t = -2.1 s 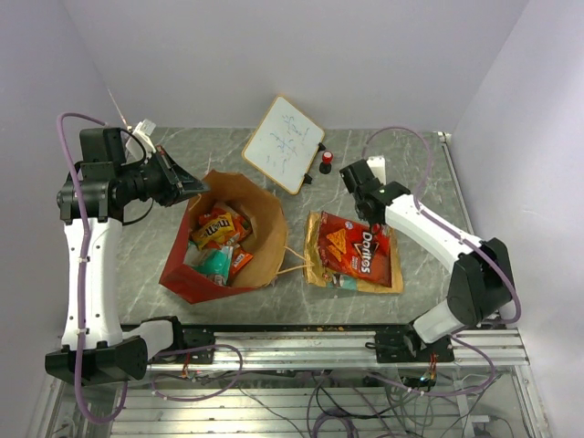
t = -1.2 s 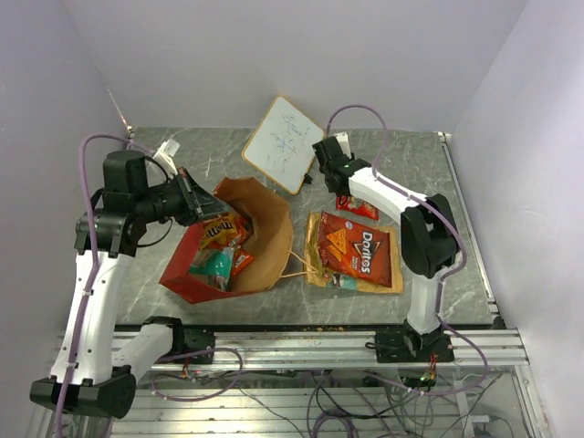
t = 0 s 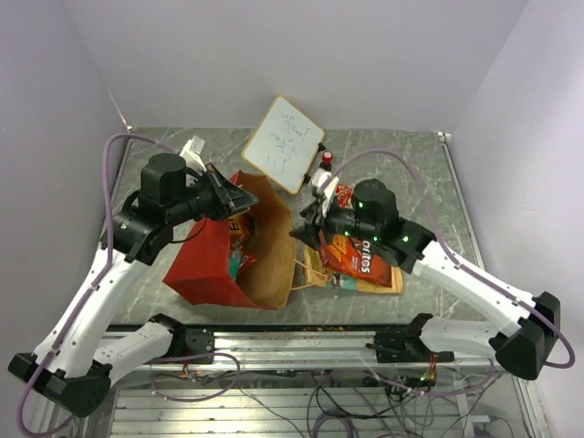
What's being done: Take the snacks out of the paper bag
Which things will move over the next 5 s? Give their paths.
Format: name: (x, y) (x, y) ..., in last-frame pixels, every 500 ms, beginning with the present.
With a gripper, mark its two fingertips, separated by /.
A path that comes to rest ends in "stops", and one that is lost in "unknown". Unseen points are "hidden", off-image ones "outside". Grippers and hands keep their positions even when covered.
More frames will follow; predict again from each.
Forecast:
red paper bag: (233, 244) (233, 246) (233, 246) (233, 245) (233, 247) (233, 244) (232, 240) (232, 241) (233, 242) (225, 235) (218, 228)
yellow M&M's packet: (232, 228) (229, 235) hidden hidden (224, 241) (266, 230) (318, 192) (346, 172) (349, 192) hidden hidden
orange fruit candy packet: (238, 231) (235, 233) hidden hidden hidden (231, 229) (231, 229) (231, 228) (230, 227) (222, 219) (214, 210)
robot's left gripper: (257, 199)/(257, 199) (244, 206)/(244, 206) (246, 204)/(246, 204) (243, 202)/(243, 202) (242, 202)/(242, 202) (235, 198)/(235, 198) (241, 190)/(241, 190) (232, 189)/(232, 189) (234, 182)/(234, 182) (230, 181)/(230, 181) (193, 158)/(193, 158)
robot's right gripper: (290, 232)/(299, 215) (262, 258)/(259, 232) (236, 248)/(231, 223) (232, 238)/(230, 224) (237, 231)/(237, 230) (270, 221)/(270, 219) (342, 177)/(343, 176) (368, 167)/(370, 167) (363, 192)/(364, 192) (360, 200)/(365, 199) (340, 192)/(358, 187)

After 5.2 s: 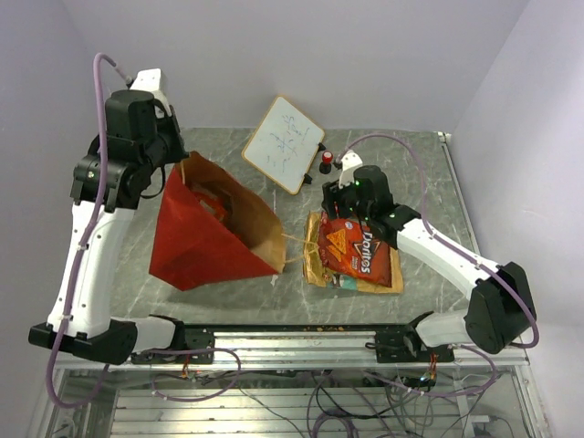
red paper bag: (214, 224) (227, 224) (232, 234) (228, 249) (228, 249) (227, 248) (226, 247) stops
teal snack packet: hidden hidden (218, 240) (208, 247) (207, 247) (206, 246) (207, 247) (213, 257) (281, 220) (340, 198) (360, 229)
orange fruit candy packet: (210, 206) (232, 212) (245, 226) (244, 240) (244, 236) (245, 233) (245, 233) (245, 235) stops
orange Fox's candy packet: hidden hidden (234, 230) (231, 242) (230, 242) hidden hidden (227, 242) stops
robot's left gripper: (184, 140)/(184, 140) (235, 162)/(235, 162) (217, 185)/(217, 185) (225, 189)/(225, 189) (228, 195)/(228, 195) (224, 199)/(224, 199) (219, 193)/(219, 193) (217, 195)/(217, 195) stops
robot's right gripper: (323, 204)/(341, 196) (304, 217)/(318, 206) (282, 234)/(292, 217) (263, 257)/(261, 230) (237, 275)/(224, 255) (228, 267)/(214, 252) (216, 254)/(215, 253) (228, 246)/(228, 245) (297, 222)/(298, 220) (356, 204)/(358, 204) (381, 234)/(383, 234)

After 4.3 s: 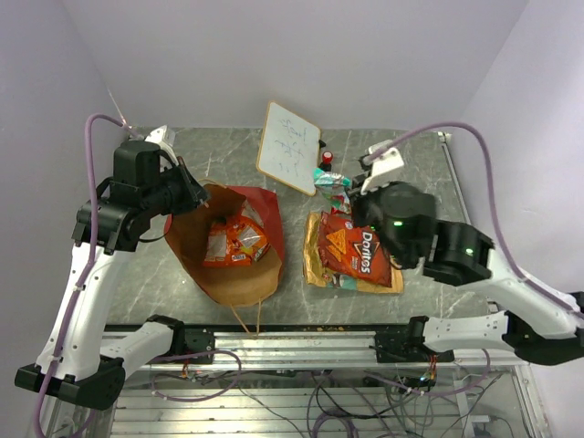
teal snack packet: (334, 189) (354, 219) (374, 250) (372, 255) (367, 252) (364, 248) stops
orange fruit candy packet: (246, 237) (247, 237) (248, 237) (248, 237) (248, 237) (248, 237) (248, 237) (247, 238) (239, 241) (230, 244) (248, 236)
robot's left gripper: (209, 194)/(209, 194) (210, 195)/(210, 195) (219, 197)/(219, 197) (223, 199)/(223, 199) (225, 199)/(225, 199) (226, 200)/(226, 200) (226, 199)/(226, 199) (226, 192)/(226, 192) stops
robot's right gripper: (346, 187)/(348, 186) (387, 229)/(388, 229) (364, 239)/(365, 239) (353, 247)/(355, 248) (341, 239)/(361, 243) (296, 231)/(317, 215) (218, 273)/(231, 246) (221, 251)/(239, 227) (229, 228)/(240, 216) (227, 230)/(228, 229) (231, 233)/(232, 231)

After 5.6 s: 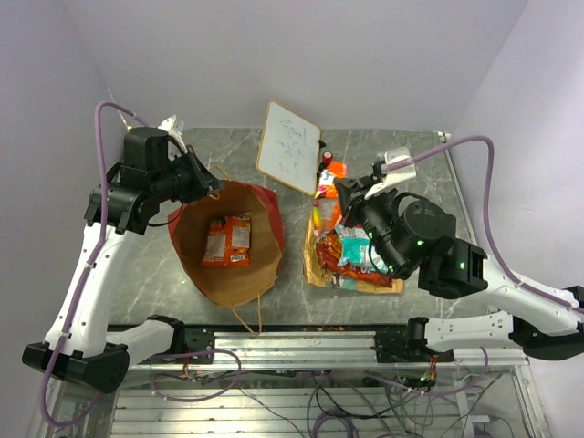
orange fruit candy packet: (328, 197) (337, 223) (330, 240) (326, 250) (325, 249) (324, 248) (324, 244) stops
robot's left gripper: (223, 184)/(223, 184) (218, 187)/(218, 187) (212, 189)/(212, 189) (214, 188)/(214, 188) (222, 195)/(222, 195) (228, 197)/(228, 197) (231, 198)/(231, 198) (229, 200)/(229, 200) (229, 198)/(229, 198) (230, 197)/(230, 197) (226, 206)/(226, 206)
robot's right gripper: (334, 178)/(336, 178) (357, 216)/(359, 216) (337, 218)/(338, 218) (314, 219)/(318, 218) (316, 213)/(334, 206) (299, 225)/(319, 215) (224, 289)/(241, 262) (220, 274)/(239, 243) (230, 262)/(252, 237) (230, 268)/(252, 246) (232, 271)/(254, 250)

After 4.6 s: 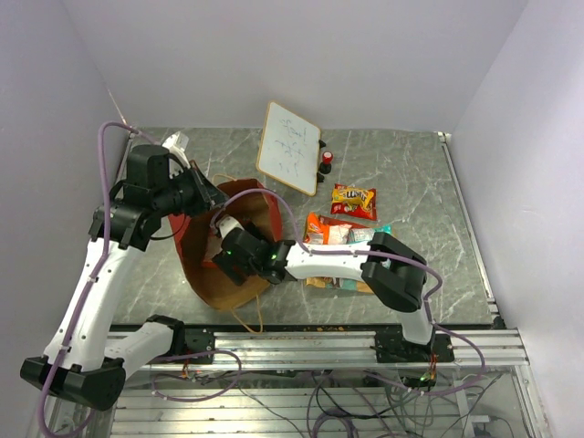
red paper bag: (226, 243) (228, 249) (230, 250) (232, 254) (230, 252) (227, 243) (226, 238) (225, 229) stops
orange Fox's candy packet: (227, 242) (226, 244) (224, 251) (230, 266) (235, 272) (236, 267) (261, 228) (306, 188) (336, 193) (345, 211) (342, 223)
robot's left gripper: (229, 198)/(229, 198) (229, 212)/(229, 212) (228, 220)/(228, 220) (230, 227)/(230, 227) (230, 218)/(230, 218) (225, 201)/(225, 201) (219, 189)/(219, 189) (219, 184)/(219, 184) (219, 185)/(219, 185) (222, 192)/(222, 192) (225, 194)/(225, 194)
robot's right gripper: (233, 270)/(255, 248) (231, 271)/(253, 252) (241, 258)/(242, 257) (248, 262)/(249, 261) (254, 265)/(255, 264) (246, 247)/(247, 246) (273, 197)/(274, 196) (324, 156)/(326, 155) (365, 169)/(367, 168) (371, 200)/(373, 200) (367, 222)/(369, 222)

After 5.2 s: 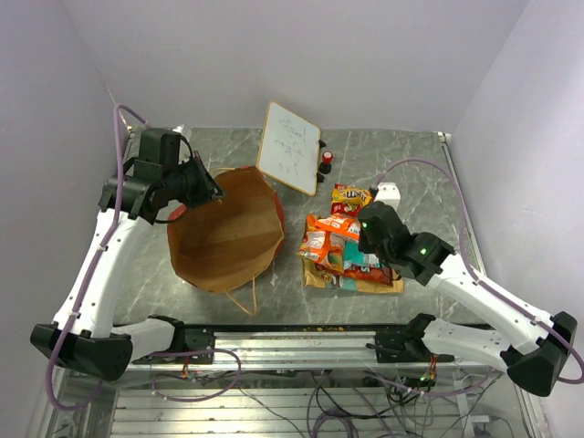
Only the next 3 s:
red paper bag: (225, 229) (226, 228) (242, 238) (245, 214) (219, 212) (209, 211) (208, 211)
orange Fox's candy packet: (340, 227) (337, 235) (339, 237) (339, 240) stops
robot's left gripper: (225, 193)/(225, 193) (231, 183)/(231, 183) (248, 167)/(248, 167) (214, 168)/(214, 168) (178, 191)/(178, 191) (130, 177)/(161, 157) (111, 163)/(142, 137)
robot's right gripper: (362, 233)/(364, 233) (354, 250)/(356, 250) (356, 253)/(359, 253) (353, 242)/(369, 242) (337, 220)/(373, 217) (333, 207)/(369, 199) (343, 177)/(383, 173)

